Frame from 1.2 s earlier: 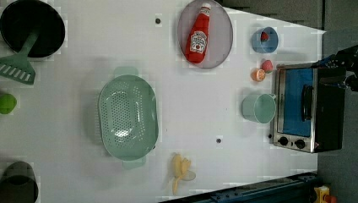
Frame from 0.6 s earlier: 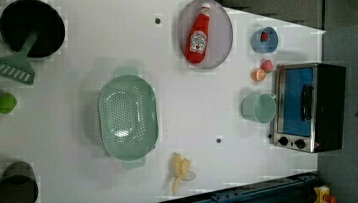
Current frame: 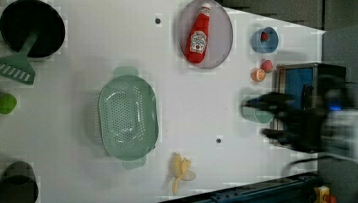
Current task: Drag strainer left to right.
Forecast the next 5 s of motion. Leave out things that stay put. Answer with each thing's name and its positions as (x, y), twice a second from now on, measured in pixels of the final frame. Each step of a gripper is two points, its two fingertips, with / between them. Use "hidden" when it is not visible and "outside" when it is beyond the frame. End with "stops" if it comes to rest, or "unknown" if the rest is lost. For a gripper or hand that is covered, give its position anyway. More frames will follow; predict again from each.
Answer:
green oval strainer: (128, 117) (128, 117) (128, 117) (130, 117) (134, 117) (141, 116) (161, 113) (182, 108) (200, 104) (214, 105) (220, 107)
black robot gripper: (243, 104)/(261, 132) (179, 108)/(194, 138) (159, 92)/(165, 125) (142, 108)/(147, 135) (142, 105)/(147, 132) (147, 102)/(150, 129) (166, 99)/(168, 125) (190, 92)/(191, 117) (210, 88)/(211, 112) (223, 89)/(224, 112) (227, 87)/(231, 110)

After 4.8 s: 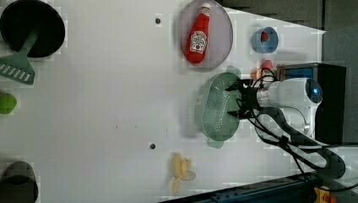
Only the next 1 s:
black robot gripper: (225, 90)/(227, 113) (230, 82)/(236, 106) (261, 71)/(274, 95)

